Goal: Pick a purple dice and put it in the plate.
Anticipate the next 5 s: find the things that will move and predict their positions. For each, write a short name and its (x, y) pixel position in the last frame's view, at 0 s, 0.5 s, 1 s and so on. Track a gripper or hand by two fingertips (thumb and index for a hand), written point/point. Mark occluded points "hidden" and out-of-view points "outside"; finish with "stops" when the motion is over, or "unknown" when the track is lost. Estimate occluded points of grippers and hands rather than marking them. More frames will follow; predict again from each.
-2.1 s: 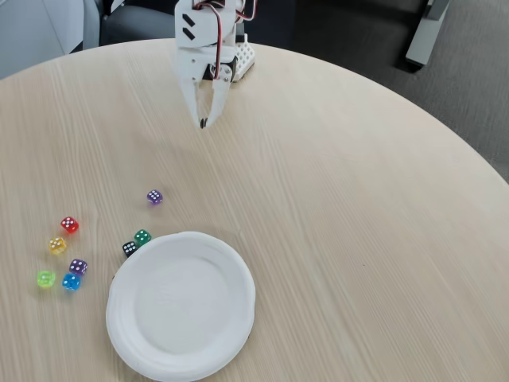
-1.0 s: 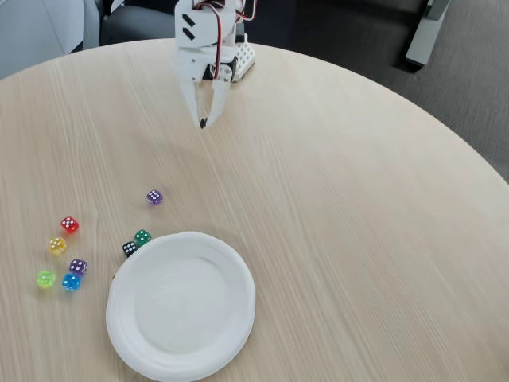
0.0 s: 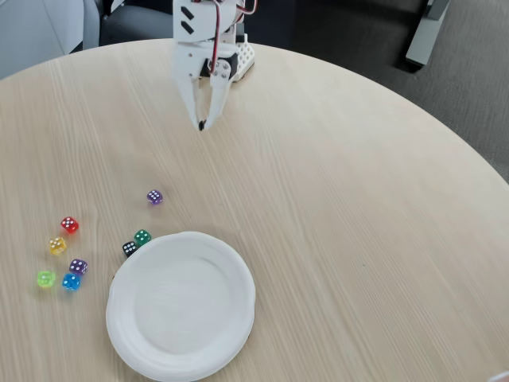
human hand: outside (477, 380)/(452, 377) (436, 363)/(397, 337) (445, 380)/(411, 374) (462, 367)/(432, 331) (464, 353)/(428, 317) (453, 322)/(415, 294) (441, 289)/(402, 269) (425, 276)/(384, 261) (399, 305)/(357, 286) (414, 293)/(374, 277)
gripper: (207, 128)/(207, 128) (193, 178)/(193, 178) (179, 236)/(179, 236) (193, 222)/(191, 223) (179, 207)/(173, 209) (124, 189)/(117, 191) (131, 222)/(121, 224) (105, 243)/(94, 245) (79, 252)/(62, 253) (90, 257)/(73, 259) (101, 262)/(83, 265)

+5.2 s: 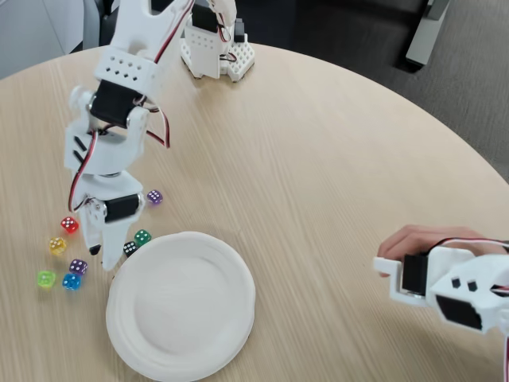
human hand: (422, 286)/(383, 271) (423, 284)/(385, 269) (425, 281)/(387, 266) (420, 280)/(381, 264) (406, 276)/(365, 260) (392, 287)/(349, 270) (367, 322)/(323, 300) (365, 335)/(322, 307) (368, 341)/(328, 308) (372, 347)/(333, 308) (404, 294)/(369, 254)
gripper: (98, 261)/(76, 264) (108, 263)/(87, 267) (105, 262)/(84, 265) (89, 256)/(66, 258) (84, 258)/(62, 260) (76, 265)/(50, 266) (117, 282)/(92, 285) (130, 295)/(104, 299) (156, 319)/(129, 324) (167, 283)/(143, 287) (137, 277)/(111, 279)

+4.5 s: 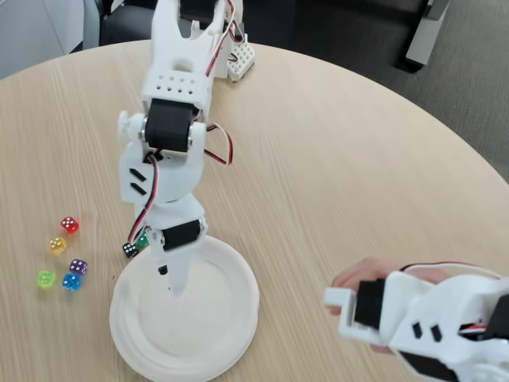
human hand: (372, 347)/(333, 308) (404, 294)/(369, 254) (423, 290)/(389, 249) (433, 311)/(395, 269) (424, 318)/(388, 276) (424, 315)/(389, 273) (427, 310)/(392, 268) (430, 305)/(395, 264) (415, 318)/(377, 284) (394, 335)/(354, 311) (397, 348)/(352, 319)
gripper: (167, 283)/(143, 287) (137, 277)/(111, 279) (83, 261)/(56, 260) (88, 256)/(63, 255) (99, 248)/(76, 247) (104, 249)/(80, 248) (110, 250)/(88, 249) (87, 240)/(64, 239) (88, 240)/(63, 240) (113, 250)/(89, 255) (122, 254)/(98, 258)

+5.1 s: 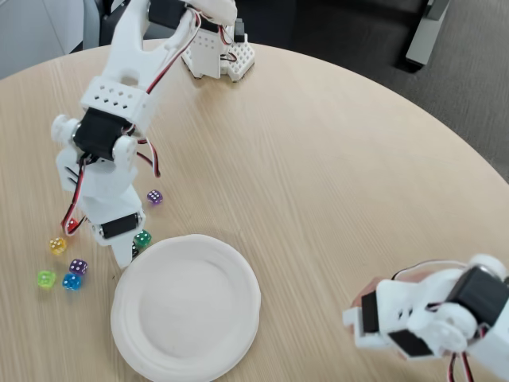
white plate: (186, 310) (205, 322) (210, 325) stops
black die: (131, 250) (141, 256) (139, 255) (138, 254) (140, 255) (143, 257) stops
human hand: (399, 351)/(353, 320) (398, 344)/(352, 313) (421, 314)/(380, 282) (435, 314)/(393, 280) (421, 317)/(380, 276) (401, 318)/(363, 270) (394, 336)/(356, 283) outside outside outside outside
gripper: (123, 254)/(99, 258) (148, 260)/(125, 265) (131, 255)/(108, 260) (96, 243)/(72, 245) (98, 244)/(74, 244) (142, 260)/(119, 260) (115, 281)/(87, 279) (171, 276)/(144, 276) (255, 253)/(233, 258) (255, 200)/(231, 206) (256, 176)/(234, 181)

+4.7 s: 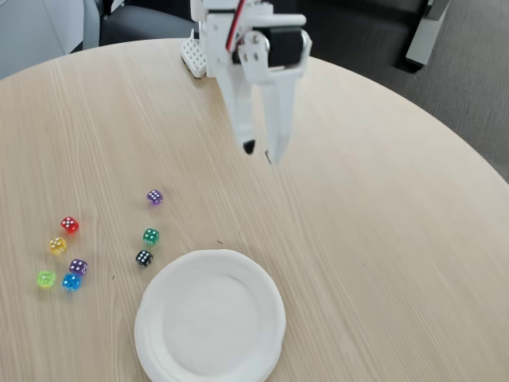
human hand: outside outside (447, 380)/(411, 370) (473, 380)/(441, 368) (489, 380)/(458, 369) (489, 380)/(457, 373) (476, 375)/(441, 359) (475, 380)/(439, 369) (478, 380)/(444, 377) outside outside
gripper: (260, 168)/(236, 173) (249, 196)/(229, 201) (188, 218)/(168, 220) (150, 203)/(128, 205) (137, 183)/(114, 183) (150, 169)/(126, 170) (142, 177)/(103, 180) (134, 192)/(95, 194) (140, 192)/(101, 196) (152, 182)/(115, 188) (161, 170)/(127, 177)

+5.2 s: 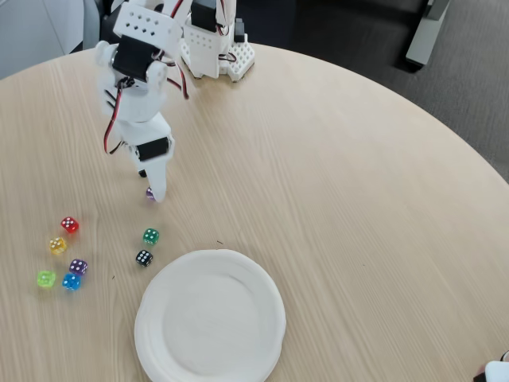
translucent purple die: (153, 193) (149, 185) (145, 177) (180, 170) (254, 164) (309, 165) (356, 188) (321, 206) (269, 222) (232, 237) (204, 256)
human hand: outside outside (489, 380)/(459, 380) outside outside outside outside outside outside outside (362, 380)/(319, 380)
gripper: (161, 169)/(129, 176) (161, 169)/(149, 172) (161, 170)/(155, 171) (177, 175)/(171, 176) (267, 170)/(262, 172) (310, 164)/(306, 166) (364, 193)/(361, 196) (339, 207)/(335, 210) (271, 228)/(266, 231) (204, 233)/(198, 235) (219, 261)/(212, 264)

